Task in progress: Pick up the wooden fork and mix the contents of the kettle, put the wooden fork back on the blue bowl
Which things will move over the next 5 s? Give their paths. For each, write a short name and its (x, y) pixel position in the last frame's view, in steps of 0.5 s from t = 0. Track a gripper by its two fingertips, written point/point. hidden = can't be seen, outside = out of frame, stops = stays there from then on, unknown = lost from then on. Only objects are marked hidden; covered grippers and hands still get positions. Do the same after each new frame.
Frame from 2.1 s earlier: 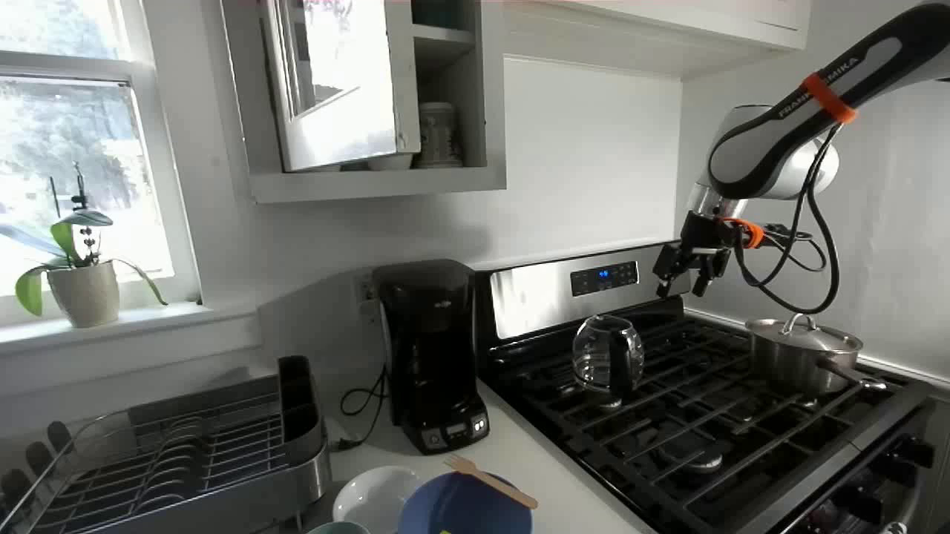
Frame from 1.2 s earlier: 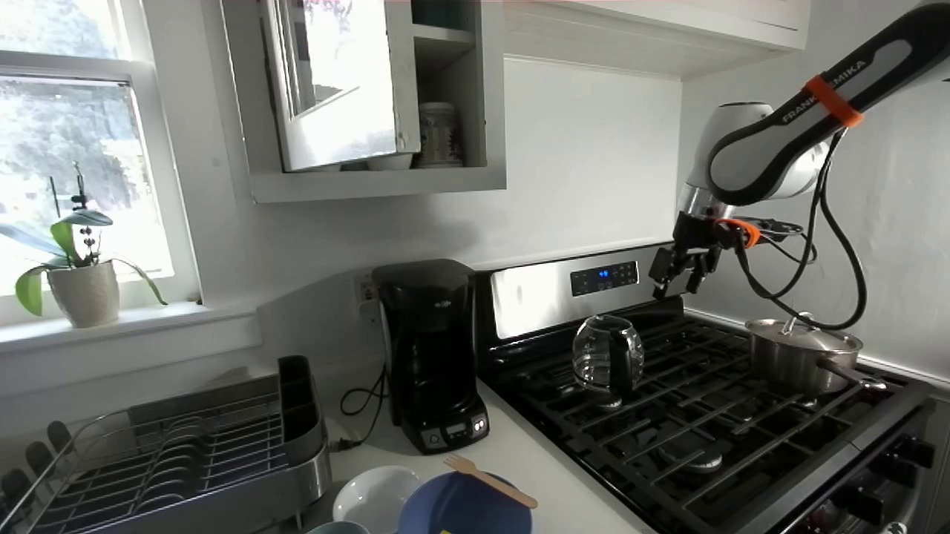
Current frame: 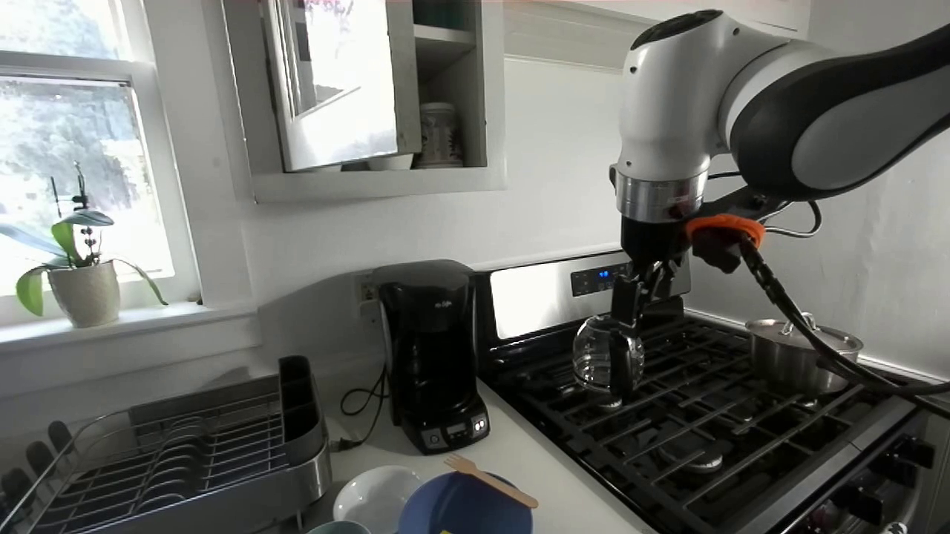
gripper: (659, 296)/(629, 331) (650, 300)/(621, 335) (615, 343)/(583, 381) (589, 399)/(551, 446) (550, 442)/(511, 497) (545, 441)/(506, 495) (547, 453)/(508, 509) (531, 460)/(501, 502) (525, 469)/(499, 507) (519, 476)/(501, 503) (514, 483)/(505, 495)

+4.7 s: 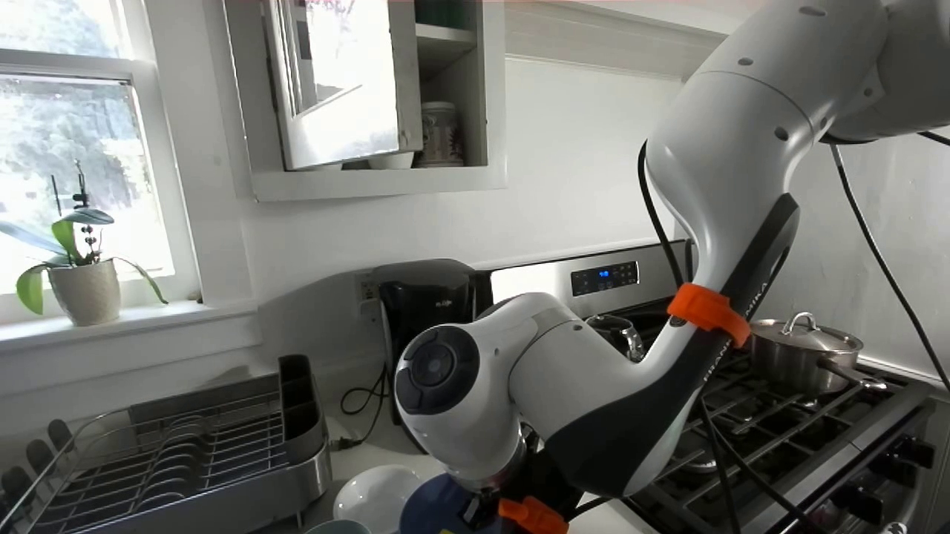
blue bowl: (465, 518) (464, 518) (461, 517) (465, 500) (469, 493) (472, 502) (475, 508) stops
yellow sponge: hidden hidden hidden (472, 513) (472, 516) (466, 527) stops
gripper: (516, 480)/(502, 500) (512, 483)/(507, 492) (506, 482)/(505, 483) (499, 451)/(498, 452) (506, 432)/(505, 433) (516, 463)/(514, 464) (522, 476)/(520, 477) (519, 474)/(518, 476) (523, 453)/(522, 454) (526, 448)/(525, 449) (549, 413)/(548, 414)

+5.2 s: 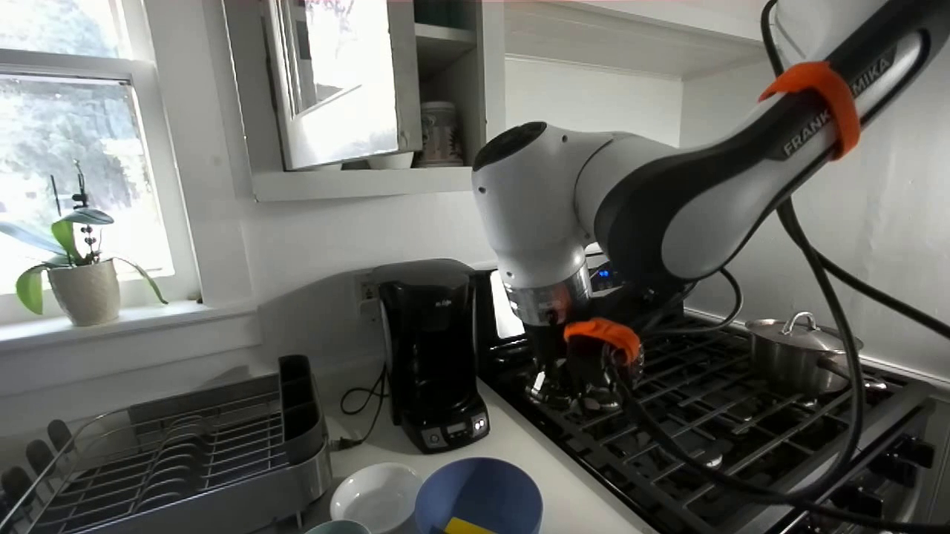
wooden fork: (566, 393) (601, 366) (611, 356) (618, 339) (636, 307) (632, 298) (625, 292) (615, 308) (615, 318) (617, 326) (617, 329)
gripper: (577, 406)/(575, 408) (632, 364)/(631, 365) (632, 366)/(631, 367) (631, 336)/(630, 337) (644, 308)/(643, 308) (653, 287)/(651, 287) (628, 289)/(627, 289) (619, 304)/(617, 304) (617, 318)/(616, 318) (620, 326)/(619, 326) (620, 329)/(619, 329)

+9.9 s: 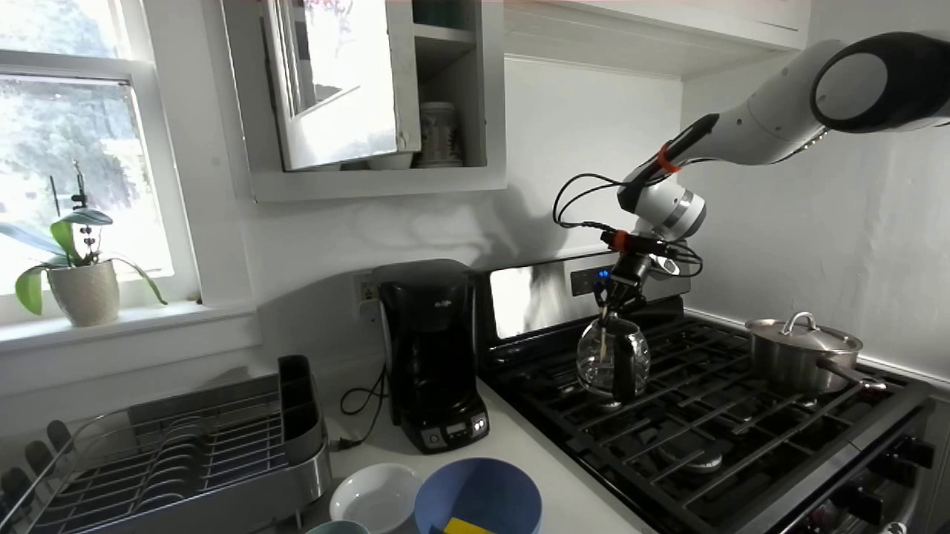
wooden fork: (604, 331) (608, 335) (609, 335) (604, 335) (611, 335) (620, 334) (617, 335) (616, 319) (623, 297) (618, 298) (611, 306)
gripper: (605, 328)/(604, 328) (610, 334)/(609, 334) (609, 331)/(608, 331) (601, 333)/(600, 333) (616, 329)/(615, 329) (624, 329)/(622, 329) (616, 329)/(615, 329) (619, 312)/(617, 311) (629, 282)/(628, 282) (630, 294)/(629, 294) (615, 312)/(613, 312)

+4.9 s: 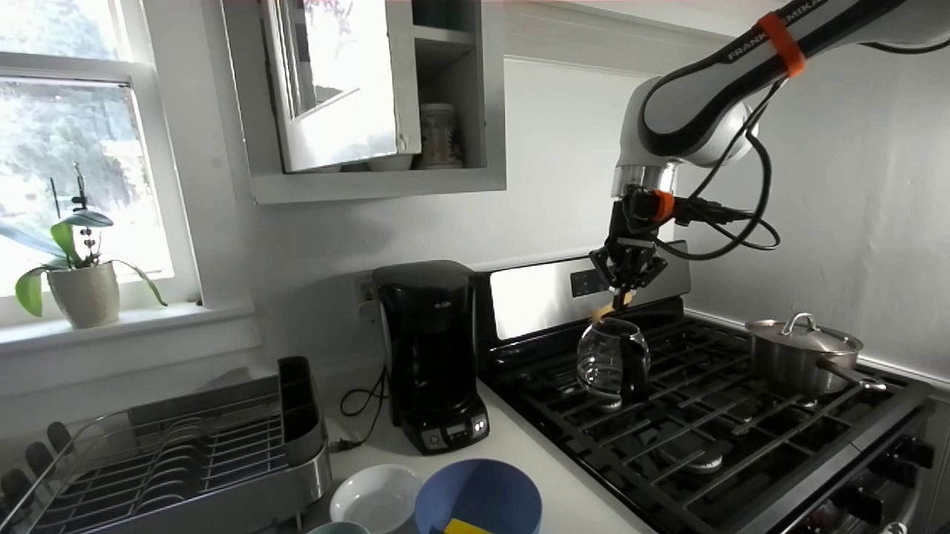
wooden fork: (612, 306) (608, 308) (583, 332) (564, 361) (547, 397) (532, 426) (527, 430) hidden hidden hidden hidden
gripper: (620, 309)/(619, 308) (616, 314)/(615, 313) (597, 332)/(596, 332) (590, 370)/(589, 371) (574, 397)/(573, 399) (550, 432)/(549, 434) (545, 431)/(545, 433) (541, 451)/(541, 453) (537, 459)/(537, 461) (537, 461)/(536, 466) (538, 440)/(537, 482)

